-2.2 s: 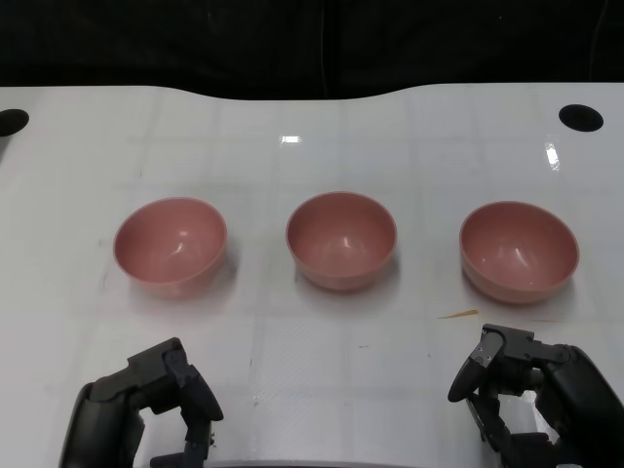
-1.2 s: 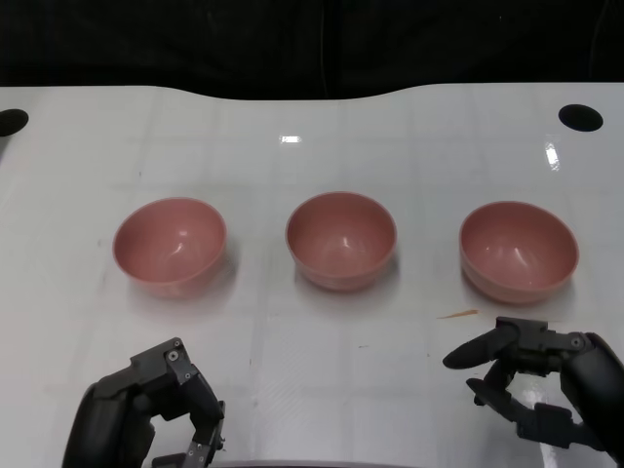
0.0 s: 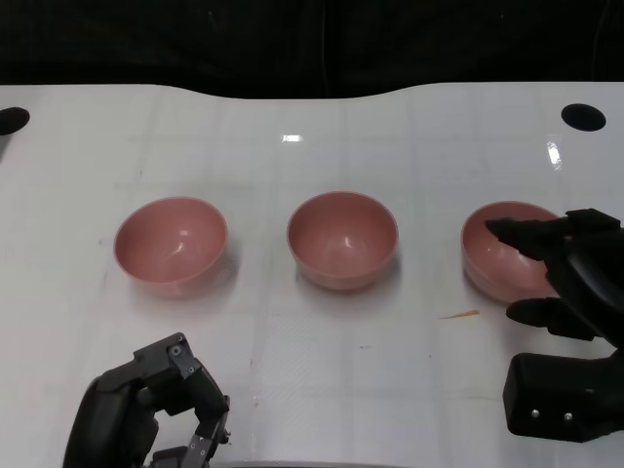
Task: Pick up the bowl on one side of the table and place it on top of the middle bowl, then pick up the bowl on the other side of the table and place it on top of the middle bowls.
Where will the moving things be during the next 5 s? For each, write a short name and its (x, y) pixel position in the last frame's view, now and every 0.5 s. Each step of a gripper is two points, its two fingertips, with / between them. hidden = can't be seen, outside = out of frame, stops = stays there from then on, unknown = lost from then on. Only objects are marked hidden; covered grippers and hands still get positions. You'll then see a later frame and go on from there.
pink bowl: (519, 252) (523, 248) (516, 235) (465, 185) (406, 158) (343, 169) (327, 192) (329, 204) (343, 214) (357, 223) (359, 228)
left gripper: (223, 408)/(222, 413) (225, 410)/(224, 416) (228, 411)/(227, 418) (230, 411)/(229, 418) (232, 411)/(230, 418) (234, 412)/(232, 418) (237, 412)/(235, 419) (237, 413)/(235, 419) (238, 414)/(238, 420) (239, 415)/(240, 422) (243, 415)/(245, 422)
right gripper: (507, 312)/(486, 224) (503, 314)/(483, 241) (491, 305)/(476, 248) (447, 254)/(445, 214) (396, 228)/(400, 196) (342, 240)/(343, 207) (331, 259)/(326, 225) (333, 269)/(328, 235) (343, 278)/(338, 244) (354, 286)/(349, 254) (354, 290)/(347, 257)

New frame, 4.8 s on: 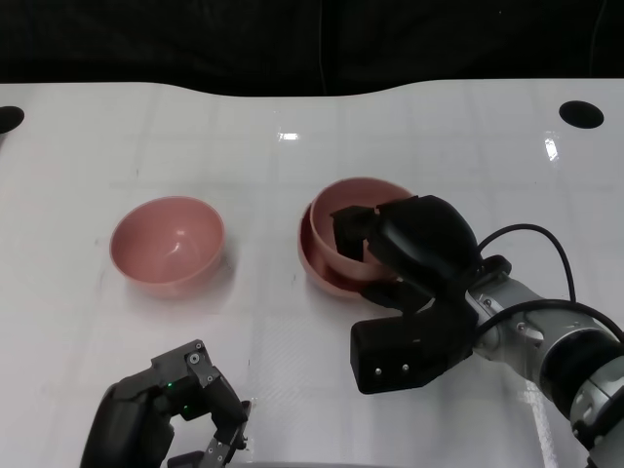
pink bowl: (366, 229) (349, 227) (338, 227) (340, 226) (344, 221) stops
pink bowl: (354, 249) (347, 245) (341, 238) (340, 230) stops
left gripper: (240, 415)/(242, 422) (248, 415)/(249, 422) (254, 415)/(254, 422) (254, 415)/(255, 422) (251, 414)/(253, 421) (247, 413)/(250, 420) (243, 412)/(247, 418) (240, 396)/(248, 391) (237, 381)/(248, 364) (209, 376)/(218, 295) (199, 338)/(203, 238)
right gripper: (361, 292)/(355, 259) (344, 288)/(335, 253) (329, 286)/(310, 238) (316, 279)/(284, 210) (316, 277)/(280, 202) (334, 293)/(299, 216) (351, 310)/(317, 230) (370, 322)/(338, 259) (389, 335)/(359, 289) (444, 385)/(413, 382) (468, 392)/(442, 407)

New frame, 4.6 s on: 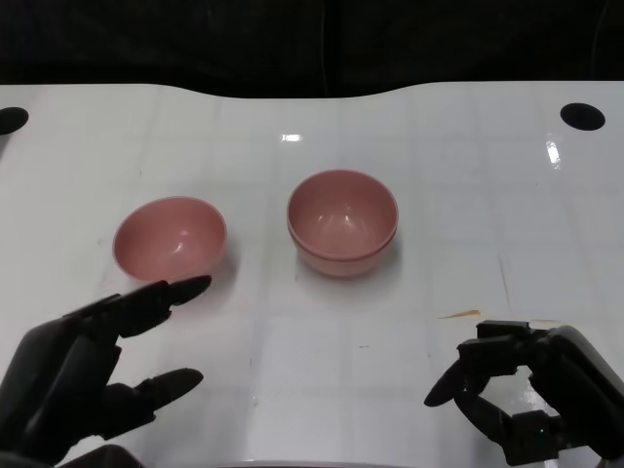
pink bowl: (171, 247) (171, 247) (165, 250) (160, 252) (163, 227) (201, 167) (275, 146) (326, 182) (342, 213) stops
left gripper: (202, 375)/(211, 279) (198, 329)/(201, 227) (199, 320)/(197, 246) (200, 312)/(193, 265) (207, 281)/(197, 249) (242, 229)/(234, 200) (308, 214)/(305, 181) (352, 245)/(352, 210) (365, 278)/(370, 227) (370, 280)/(384, 188) (363, 286)/(380, 167)
right gripper: (456, 397)/(425, 404) (471, 391)/(446, 408) (468, 390)/(443, 406) (465, 389)/(440, 405) (464, 387)/(439, 403) (464, 387)/(439, 402) (463, 390)/(438, 406) (459, 392)/(434, 408) stops

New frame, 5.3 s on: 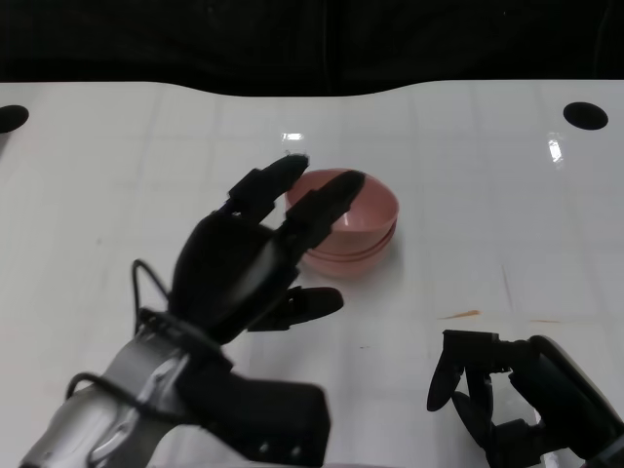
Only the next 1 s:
left gripper: (342, 298)/(363, 175) (259, 340)/(279, 282) (202, 381)/(224, 374)

